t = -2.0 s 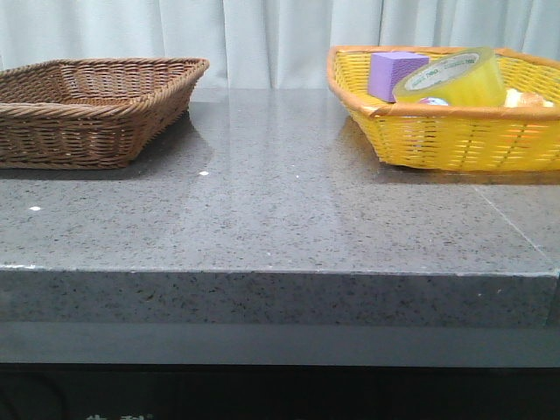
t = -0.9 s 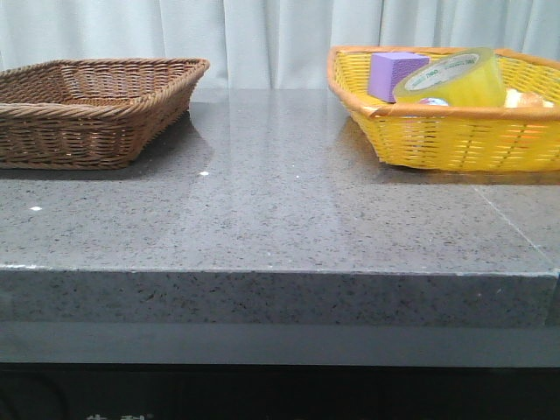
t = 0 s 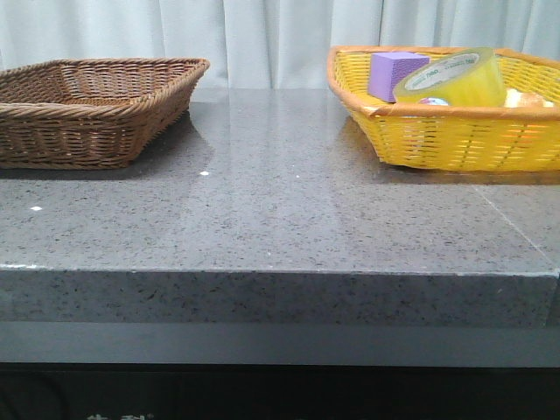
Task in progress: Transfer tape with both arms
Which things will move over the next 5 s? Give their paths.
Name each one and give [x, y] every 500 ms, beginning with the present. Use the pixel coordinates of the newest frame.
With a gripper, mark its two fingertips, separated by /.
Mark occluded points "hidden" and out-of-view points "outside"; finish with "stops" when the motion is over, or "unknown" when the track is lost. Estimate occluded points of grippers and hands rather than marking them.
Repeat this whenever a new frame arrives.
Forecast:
yellow tape roll: [452, 85] [452, 85] [452, 85] [452, 85] [452, 85] [453, 84] [453, 66] [408, 37] [292, 15] [264, 80] [241, 149]
robot's right gripper: outside outside outside outside [444, 25]/[499, 22] [462, 68]/[508, 60] [477, 62]/[499, 58] outside outside [272, 129]/[294, 129] [263, 121]/[298, 121]

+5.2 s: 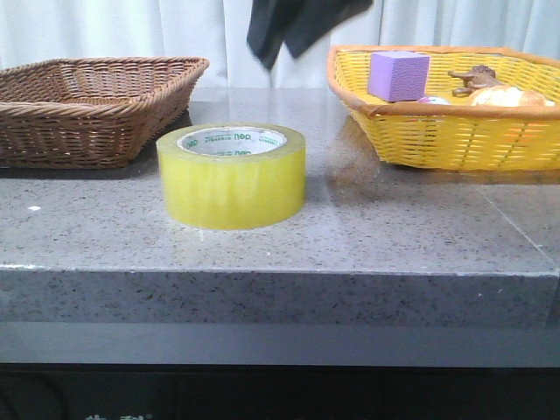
yellow tape roll: [232, 176] [232, 176] [232, 176] [232, 176] [232, 176] [232, 176] [232, 176] [243, 167] [224, 5] [82, 32] [60, 93]
robot's left gripper: outside outside outside outside outside [97, 141]/[169, 117] [160, 176]/[222, 157] [189, 163]/[208, 158] outside [14, 27]/[29, 24] [10, 84]/[36, 80]
robot's right gripper: [261, 51]/[294, 55] outside outside outside stops

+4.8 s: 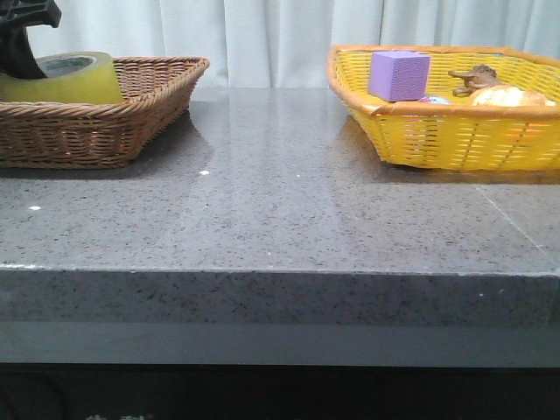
yellow tape roll: [59, 87] [60, 102] stops
robot's left gripper: [13, 85]/[29, 82] outside/[18, 19] outside outside stops

